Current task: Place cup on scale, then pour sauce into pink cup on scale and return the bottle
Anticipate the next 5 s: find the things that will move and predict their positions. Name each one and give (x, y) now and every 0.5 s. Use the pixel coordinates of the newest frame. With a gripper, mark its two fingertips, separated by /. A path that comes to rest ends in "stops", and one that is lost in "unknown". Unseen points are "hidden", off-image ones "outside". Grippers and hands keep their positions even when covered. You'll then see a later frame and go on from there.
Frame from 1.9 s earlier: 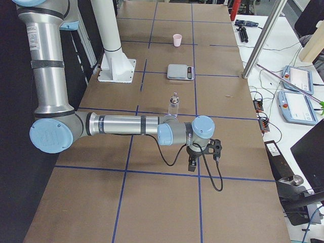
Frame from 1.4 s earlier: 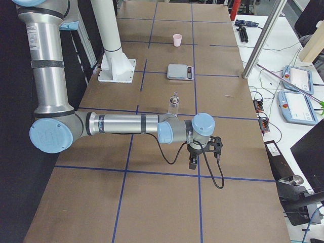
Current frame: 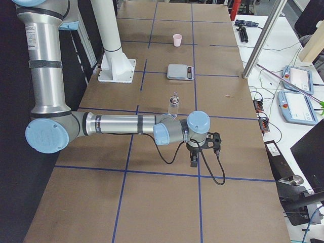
pink cup: (177, 40) (177, 40) (177, 40) (177, 40) (177, 40) (177, 40) (177, 40) (177, 38) (175, 48) (173, 59) (175, 61)
robot's left gripper: (189, 2)/(187, 5) (188, 12)/(186, 15) (184, 26)/(183, 29) (181, 33)/(180, 37) (180, 34)/(179, 38) (179, 37)/(178, 41) (177, 39)/(177, 39) (178, 37)/(178, 37) (173, 45)/(174, 45) (173, 57)/(173, 57) (175, 62)/(175, 62)
robot's right gripper: (193, 147)/(193, 164) (194, 145)/(194, 161) (194, 143)/(194, 160) (193, 145)/(193, 161) (192, 146)/(192, 162) (192, 146)/(192, 163) (192, 146)/(192, 163) (192, 145)/(192, 161) (192, 139)/(195, 155) (191, 136)/(194, 152) (191, 136)/(194, 152)

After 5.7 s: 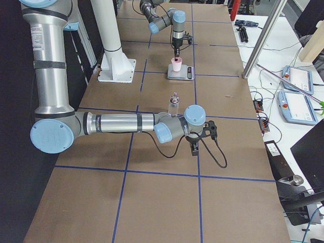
robot's left gripper: (177, 62)/(177, 62) (178, 63)/(178, 63) (178, 63)/(178, 63) (178, 61)/(178, 64) (176, 46)/(177, 49) (181, 37)/(182, 40) stops
robot's right gripper: (191, 137)/(194, 152) (191, 137)/(194, 153) (191, 137)/(193, 153) (191, 137)/(193, 153) (191, 126)/(192, 142) (181, 102)/(182, 117) (171, 81)/(171, 96) (167, 85)/(166, 98) (163, 93)/(162, 105) (164, 97)/(164, 108) (166, 100)/(166, 111)

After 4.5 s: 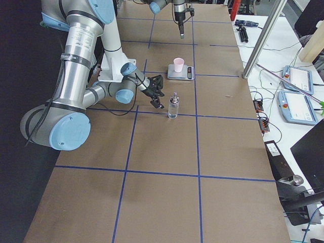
clear glass sauce bottle: (174, 107) (174, 107) (174, 107) (174, 107) (174, 107) (174, 107) (174, 107) (174, 107) (174, 106) (178, 97) (181, 88)
robot's right gripper: (164, 97)/(163, 108) (166, 100)/(166, 111) (168, 103)/(168, 114) (171, 104)/(171, 115) (171, 105)/(171, 115) (173, 105)/(173, 115) (175, 106)/(175, 116) (176, 107)/(176, 116) (177, 107)/(177, 115) (178, 103)/(178, 110) (183, 92)/(184, 98)

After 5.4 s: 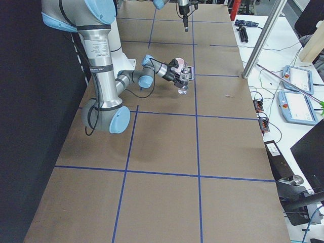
clear glass sauce bottle: (184, 80) (182, 77) (180, 73) (180, 72) (180, 72) (180, 71) (180, 71) stops
robot's right gripper: (187, 84)/(188, 88) (187, 82)/(188, 85) (183, 80)/(184, 80) (182, 79)/(183, 77) (181, 78)/(183, 75) (182, 79)/(184, 75) (182, 79)/(185, 74) (183, 79)/(185, 73) (183, 78)/(185, 72) (184, 77)/(186, 71) (184, 77)/(186, 70)

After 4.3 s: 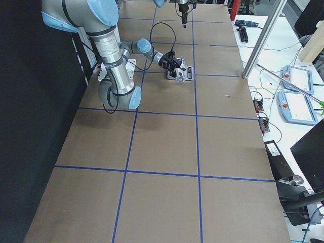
clear glass sauce bottle: (181, 70) (181, 69) (181, 68) (181, 68) (181, 65) (181, 63) (180, 61) (179, 64) (181, 71) (182, 77) (183, 86)
robot's left gripper: (187, 25)/(186, 30) (187, 25)/(186, 30) (187, 25)/(186, 30) (187, 25)/(186, 29) (188, 24)/(186, 29) (188, 23)/(187, 28) (189, 22)/(188, 26) (189, 21)/(188, 25) (190, 21)/(189, 25) (191, 19)/(189, 24) (192, 18)/(191, 22)
robot's right gripper: (183, 78)/(185, 71) (184, 77)/(186, 70) (185, 76)/(187, 69) (185, 76)/(187, 68) (186, 73)/(188, 66) (184, 72)/(185, 67) (181, 72)/(182, 70) (182, 68)/(182, 70) (184, 74)/(183, 78) (185, 81)/(184, 86) (186, 90)/(184, 96)

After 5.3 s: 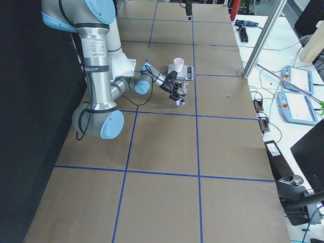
clear glass sauce bottle: (182, 93) (181, 95) (179, 96) (179, 98) (178, 99) stops
robot's right gripper: (186, 96)/(184, 102) (183, 100)/(182, 107) (183, 98)/(182, 104) (182, 98)/(182, 105) (182, 100)/(182, 107) (182, 97)/(180, 107) (178, 97)/(177, 106) (173, 97)/(173, 107) (166, 102)/(165, 112) (162, 112)/(162, 121) (166, 122)/(169, 132)

